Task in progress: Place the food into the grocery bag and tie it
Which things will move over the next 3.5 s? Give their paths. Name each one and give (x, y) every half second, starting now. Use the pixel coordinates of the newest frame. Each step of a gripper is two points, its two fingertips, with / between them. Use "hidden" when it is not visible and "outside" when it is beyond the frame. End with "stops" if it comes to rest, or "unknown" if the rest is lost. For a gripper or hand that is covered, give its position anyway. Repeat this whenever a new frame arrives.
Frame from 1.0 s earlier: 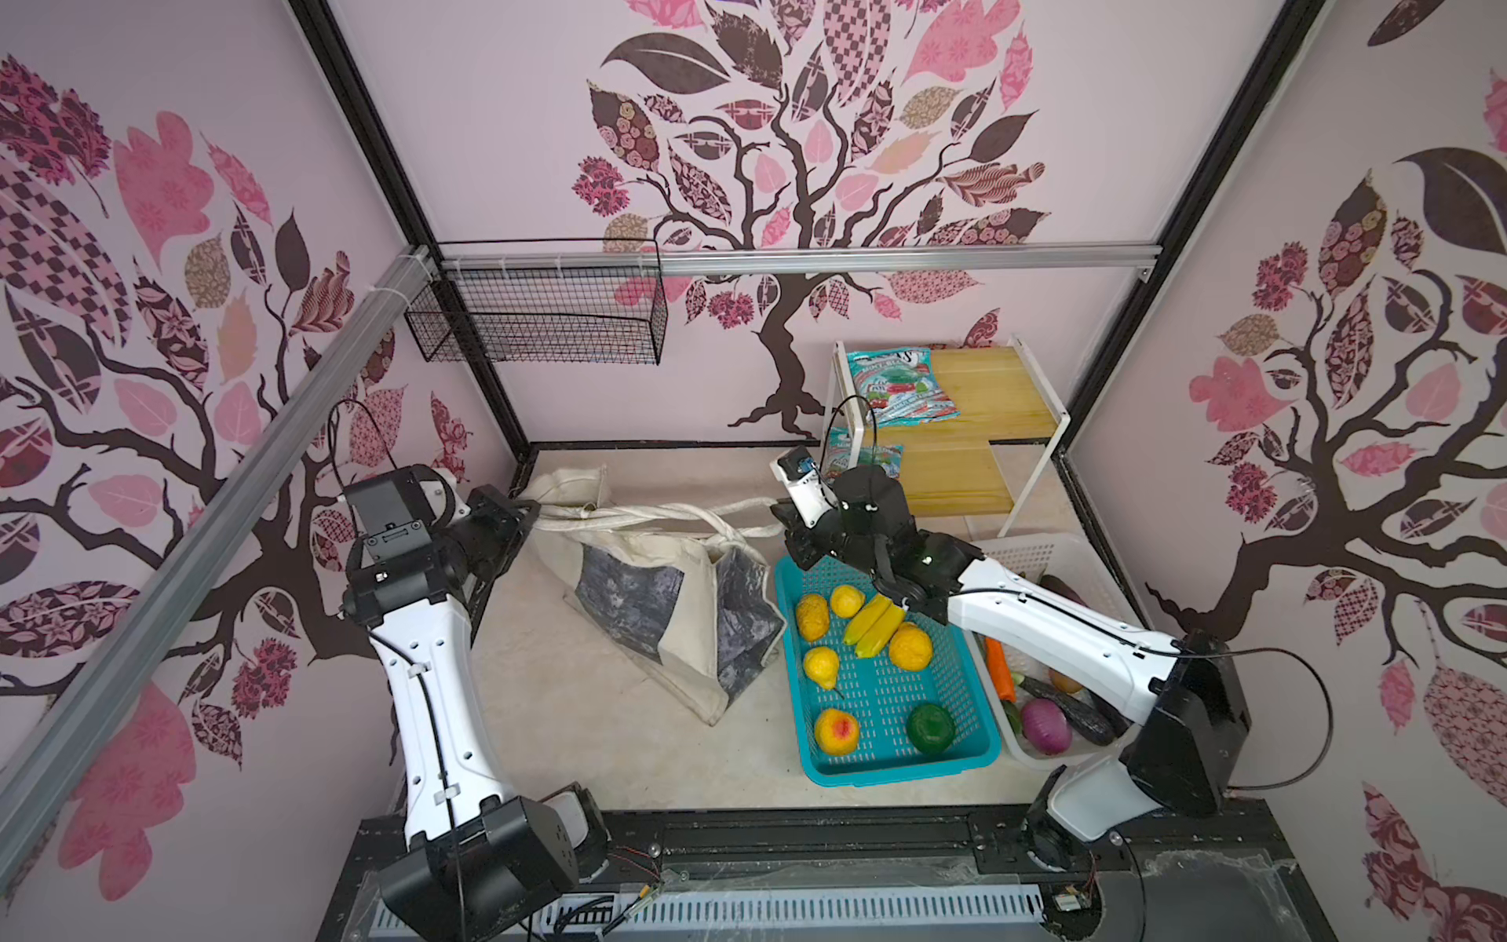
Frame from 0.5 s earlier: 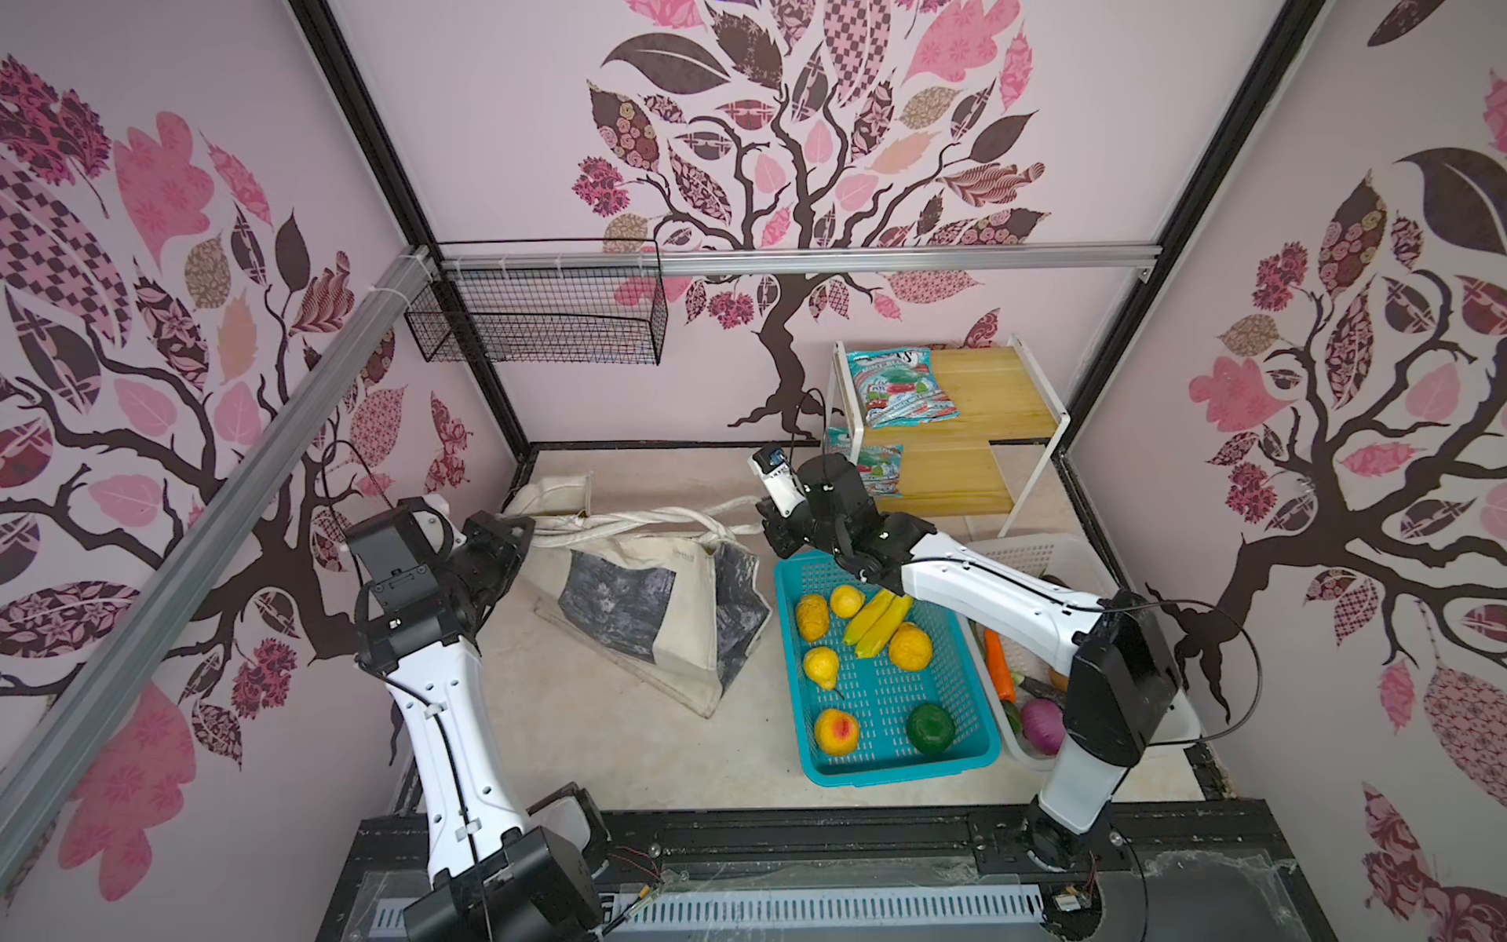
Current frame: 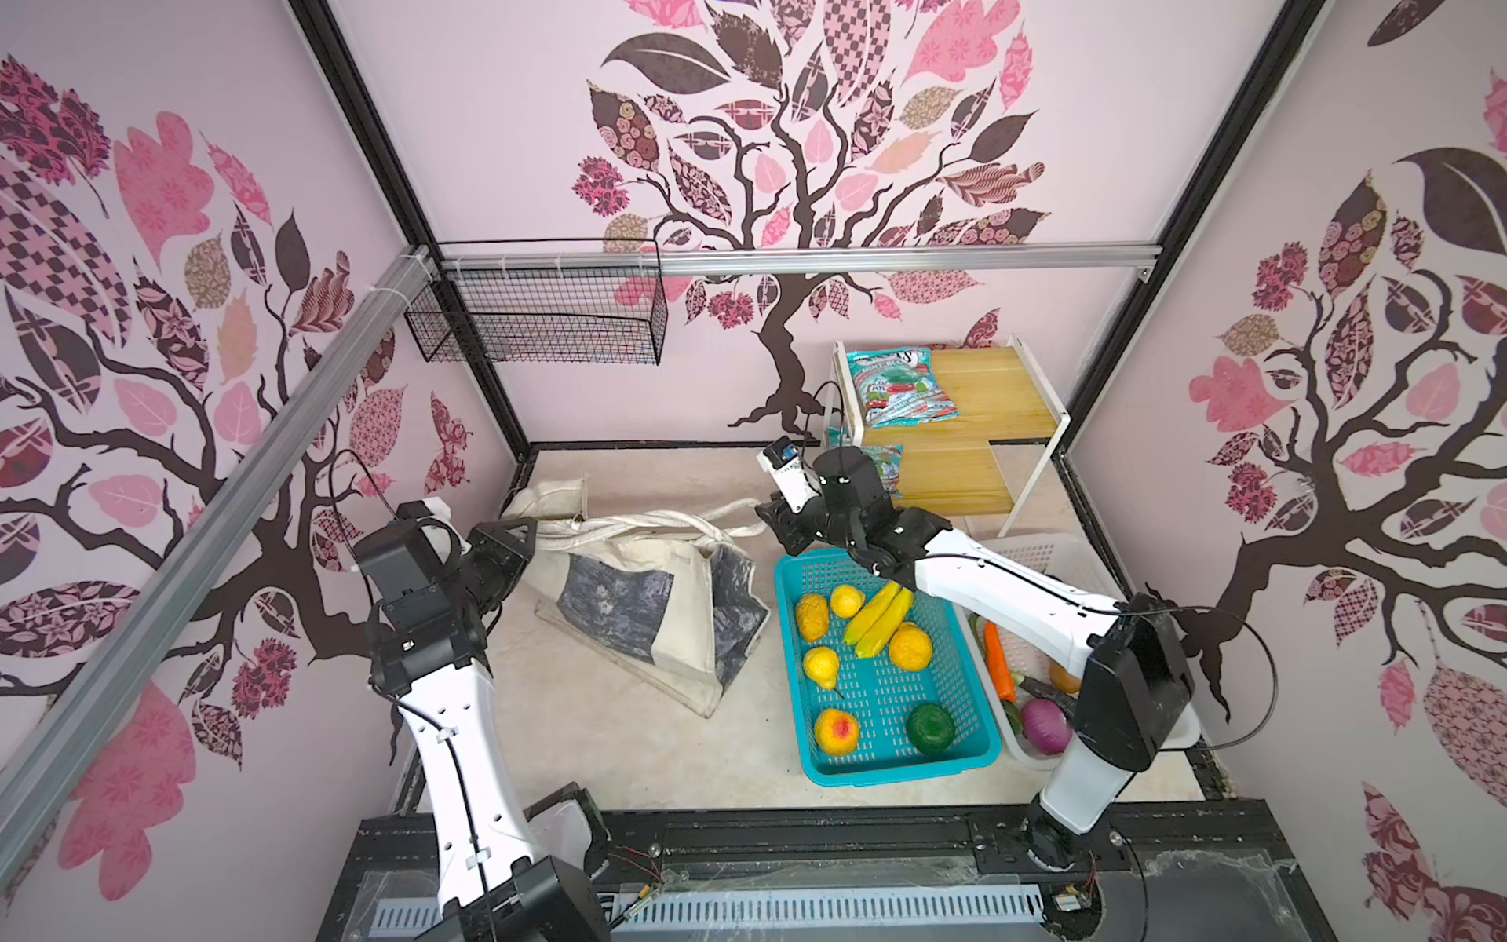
cream canvas tote bag: (655, 586) (650, 589) (645, 589) (645, 589) (643, 585) (618, 551) (620, 537) (626, 528)
robot's left gripper: (524, 533)/(531, 520) (500, 578)/(530, 528) (509, 646)/(552, 601) (535, 636)/(580, 597) (570, 607)/(630, 587) (551, 576)/(606, 560) (560, 556)/(614, 545) (569, 541)/(623, 535)
robot's right gripper: (758, 509)/(774, 496) (790, 515)/(840, 479) (915, 565)/(975, 557) (978, 571)/(1038, 585) (977, 568)/(1037, 581) (980, 565)/(1040, 579) (974, 564)/(1032, 575) (969, 559)/(1027, 568)

